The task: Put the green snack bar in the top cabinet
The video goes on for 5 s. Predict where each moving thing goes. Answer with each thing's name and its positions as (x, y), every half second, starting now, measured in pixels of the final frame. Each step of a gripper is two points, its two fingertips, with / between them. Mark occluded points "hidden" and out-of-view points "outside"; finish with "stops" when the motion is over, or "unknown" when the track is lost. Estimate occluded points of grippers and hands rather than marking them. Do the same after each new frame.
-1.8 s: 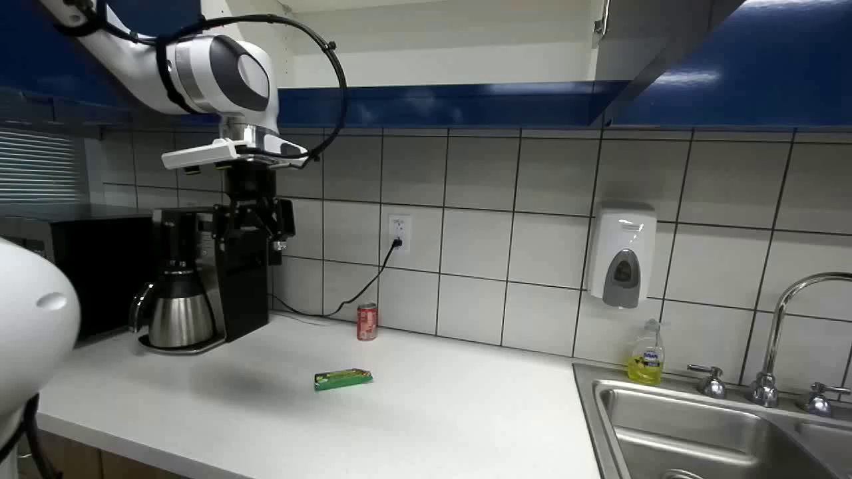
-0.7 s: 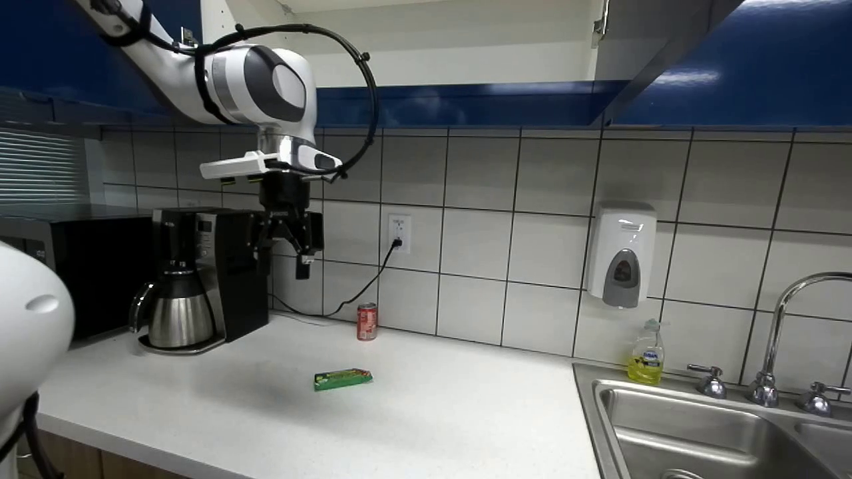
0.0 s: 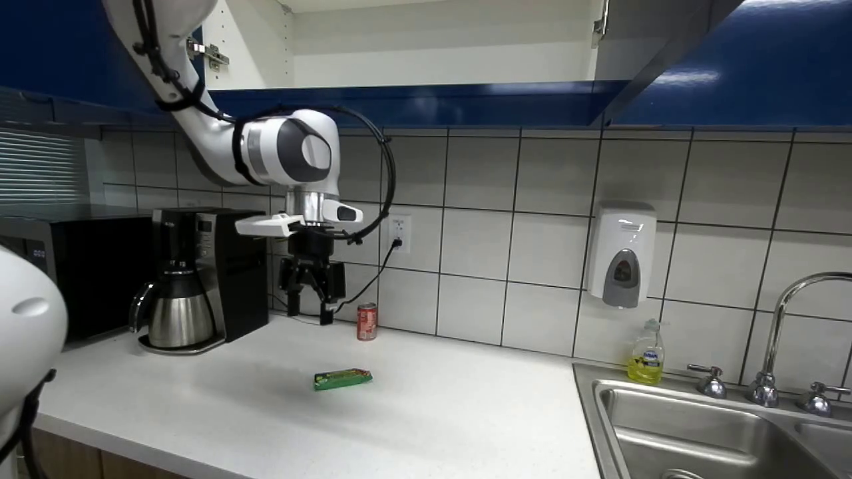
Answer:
gripper: (328, 323)/(294, 316) (342, 352)/(311, 344) (353, 357)/(324, 351) (356, 358)/(327, 353) (355, 359)/(327, 354) (353, 359)/(332, 351) (352, 361)/(336, 352) (351, 371)/(337, 360) (354, 378)/(340, 367) stops

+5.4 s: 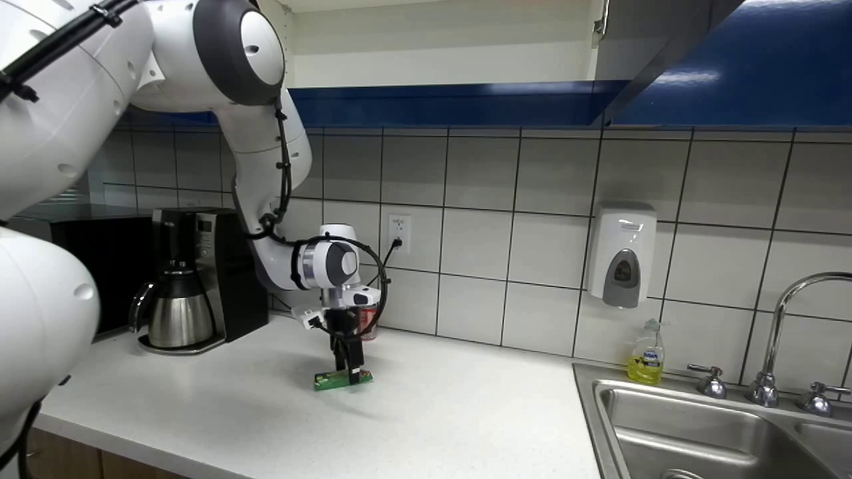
green snack bar: (342, 379) (342, 379) (343, 381) (343, 381) (339, 369) (335, 356) (331, 344) (323, 342) (307, 337) (289, 320) (271, 291)
gripper: (356, 382)/(341, 371) (355, 386)/(342, 376) (352, 385)/(344, 379) (352, 385)/(344, 379) (358, 372)/(351, 366) (356, 353)/(348, 348) (342, 349)/(329, 346) (338, 346)/(321, 346) (323, 340)/(305, 340) (302, 332)/(283, 332) (289, 297)/(269, 298)

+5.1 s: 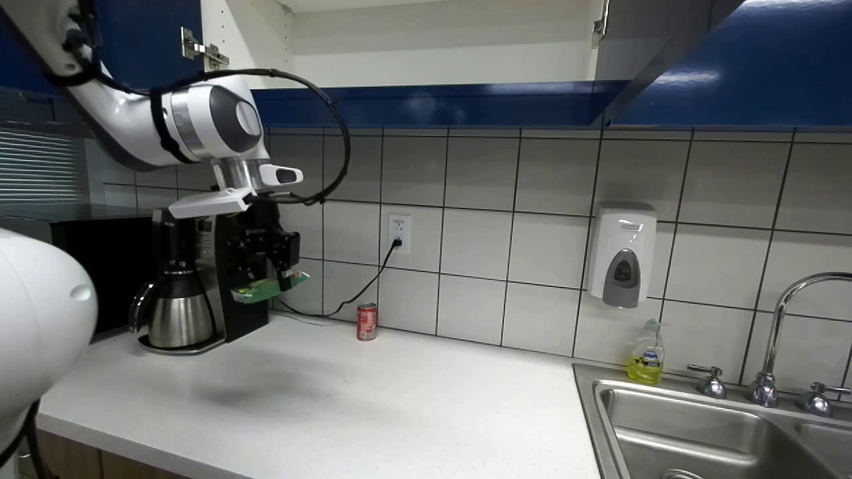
green snack bar: (269, 287) (273, 225) (276, 166) (271, 128) (267, 95) (270, 65) (290, 62) (307, 68) (322, 75) (329, 82) (332, 86)
gripper: (287, 290)/(267, 292) (290, 227)/(272, 230) (294, 168)/(276, 171) (288, 129)/(271, 133) (286, 93)/(268, 97) (287, 65)/(271, 69) (307, 62)/(291, 66) (323, 69)/(308, 72) (338, 77)/(323, 79) (345, 84)/(331, 85) (355, 86)/(331, 89)

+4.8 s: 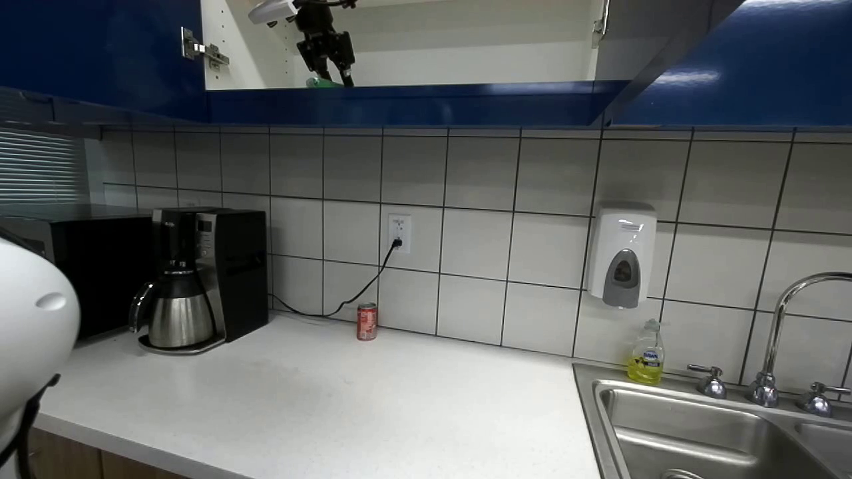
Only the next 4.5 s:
gripper: (351, 87)/(332, 90) (356, 81)/(330, 85) (351, 69)/(325, 73) (334, 55)/(305, 62) (318, 86)/(288, 91) (310, 173)/(276, 176) (315, 257)/(273, 262) (321, 300)/(278, 307) stops

